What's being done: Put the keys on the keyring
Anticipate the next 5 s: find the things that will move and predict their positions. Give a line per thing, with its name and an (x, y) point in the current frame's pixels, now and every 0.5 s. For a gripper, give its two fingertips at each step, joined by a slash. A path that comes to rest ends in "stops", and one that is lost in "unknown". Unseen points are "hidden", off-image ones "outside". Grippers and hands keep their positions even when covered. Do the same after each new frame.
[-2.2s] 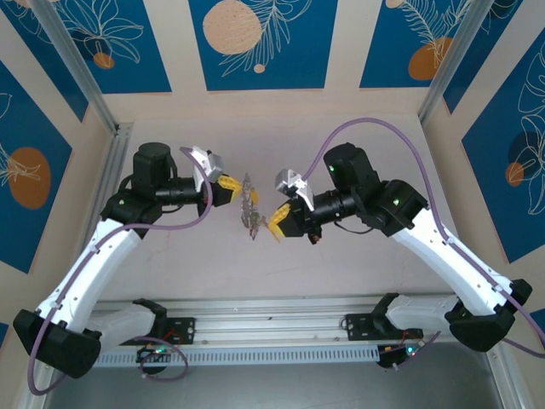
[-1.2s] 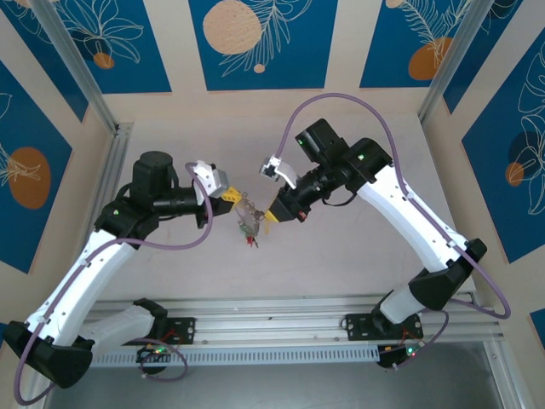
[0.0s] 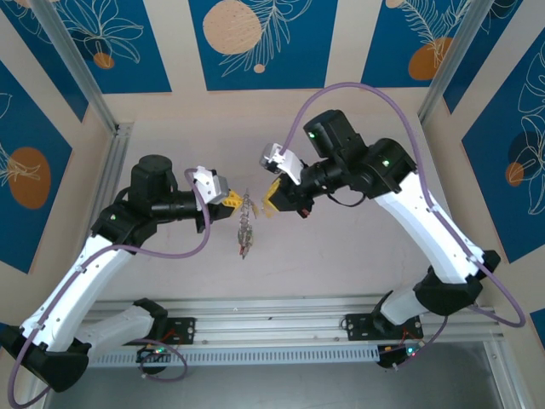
metal keyring plate with keys: (245, 222) (246, 223) (247, 223) (248, 222) (247, 222) (246, 222) (246, 223) (246, 224) (245, 227) (241, 233) (241, 235)
key with yellow tag: (255, 210) (254, 207) (253, 206) (253, 204) (251, 203) (250, 201) (250, 201) (252, 206) (252, 213) (250, 219) (249, 221)
robot's right gripper: (267, 201)/(267, 201) (254, 199)/(254, 199) (251, 200)/(251, 200) (249, 201)/(249, 201) (249, 199)/(249, 199) (251, 198)/(251, 198) (250, 198)/(250, 198) (249, 200)/(253, 195) (265, 210)/(267, 198) (251, 207)/(252, 193) (244, 206)/(245, 192)

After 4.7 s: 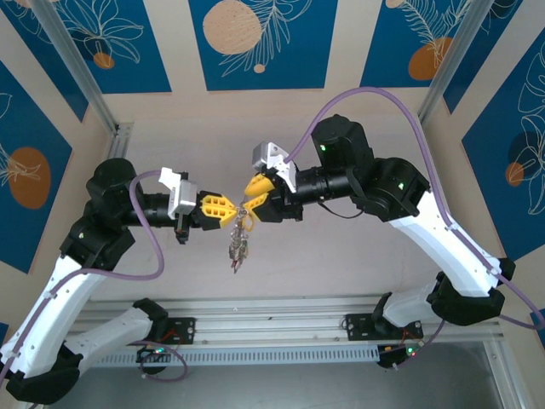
metal keyring plate with keys: (239, 235) (242, 235) (244, 236) (245, 235) (242, 228) stops
robot's left gripper: (236, 211)/(236, 212) (237, 211)/(237, 211) (239, 210)/(239, 211) (240, 209)/(240, 210) (242, 208)/(242, 208) (242, 205)/(242, 206) (242, 203)/(242, 205) (232, 186)/(235, 207) (235, 197)/(236, 210) (235, 200)/(236, 211) (237, 205)/(237, 206)
robot's right gripper: (245, 208)/(246, 195) (246, 202)/(248, 187) (253, 208)/(253, 191) (242, 209)/(242, 198) (242, 213)/(241, 202) (247, 209)/(247, 203) (248, 203)/(248, 202) (244, 213)/(244, 213) (241, 210)/(241, 210) stops

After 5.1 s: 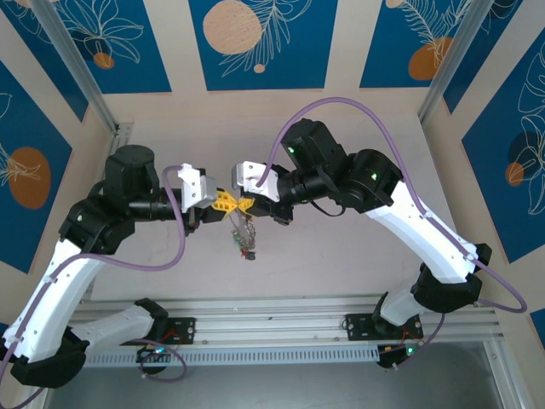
robot's left gripper: (237, 205)/(237, 206) (239, 203)/(240, 203) (240, 202)/(240, 202) (241, 201)/(241, 201) (238, 200)/(238, 201) (237, 202)/(237, 202) (235, 204)/(235, 204) (235, 205)/(236, 205) (236, 204)/(236, 204) (236, 201)/(236, 202) (238, 193)/(238, 193)
robot's right gripper: (241, 207)/(241, 207) (243, 211)/(243, 202) (244, 208)/(244, 202) (247, 205)/(247, 203) (252, 210)/(252, 209) (260, 215)/(260, 198) (248, 209)/(248, 200) (245, 209)/(244, 202) (245, 208)/(245, 208) (245, 204)/(245, 203) (247, 200)/(247, 200)

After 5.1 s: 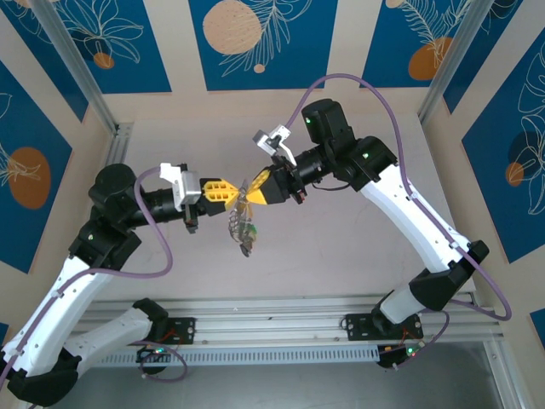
metal keyring plate with keys: (242, 218) (239, 219) (234, 210) (242, 211) (249, 213) (256, 215) (253, 217) (251, 219) (252, 213) (242, 216) (237, 221)
key with yellow tag: (249, 207) (250, 204) (245, 203) (251, 203) (256, 202) (261, 202) (261, 202) (261, 201) (262, 200) (255, 204) (251, 208)
robot's left gripper: (238, 192)/(238, 192) (236, 188)/(237, 189) (236, 186)/(236, 187) (243, 184)/(243, 185) (251, 184)/(251, 185) (251, 187)/(251, 188) (251, 188)/(251, 188) (251, 187)/(251, 187) (235, 179)/(236, 194) (237, 186)/(239, 197) (238, 185)/(239, 195)
robot's right gripper: (247, 199)/(247, 199) (247, 199)/(246, 197) (245, 196)/(244, 194) (268, 203)/(269, 183) (261, 198)/(261, 183) (262, 196)/(262, 180) (260, 196)/(259, 186) (256, 194)/(256, 194) (259, 188)/(259, 188) (246, 191)/(246, 191) (242, 196)/(242, 195)

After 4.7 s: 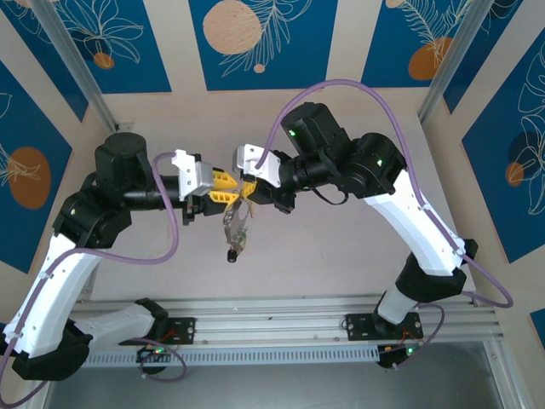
metal keyring plate with keys: (235, 222) (238, 221) (242, 221) (244, 221) (247, 221) (245, 219) (247, 217) (238, 208) (230, 210) (237, 216) (243, 225)
robot's left gripper: (237, 186)/(238, 196) (239, 187)/(240, 194) (241, 191)/(242, 195) (244, 195)/(244, 196) (243, 193)/(243, 194) (246, 192)/(246, 192) (245, 191)/(245, 191) (246, 191)/(246, 191) (244, 191)/(244, 192) (242, 195)/(242, 196) (242, 198)/(242, 199)
robot's right gripper: (244, 194)/(244, 193) (243, 196)/(243, 196) (244, 197)/(244, 197) (247, 199)/(247, 198) (248, 208)/(248, 192) (255, 197)/(255, 183) (252, 202)/(251, 193) (252, 197)/(252, 197) (247, 193)/(247, 193) (247, 202)/(246, 199) (254, 192)/(255, 186)

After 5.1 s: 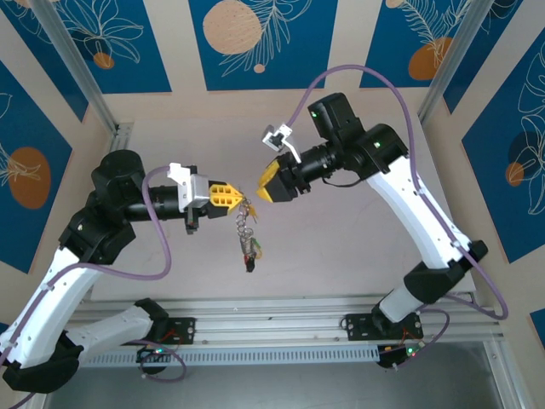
metal keyring plate with keys: (244, 228) (241, 218) (242, 217) (245, 225) (243, 220) (245, 219) (241, 220) (236, 219) (231, 219) (238, 215) (247, 222)
key with yellow tag: (252, 210) (251, 210) (251, 207) (250, 204) (252, 207) (256, 203) (254, 202) (250, 202) (245, 203) (250, 194) (251, 194)
robot's right gripper: (257, 195)/(259, 186) (263, 232)/(261, 205) (244, 220)/(249, 197) (245, 207)/(249, 194) (248, 206)/(252, 195) (254, 206)/(257, 197) (250, 202)/(251, 198) (246, 201)/(246, 200) (246, 195)/(246, 195) stops

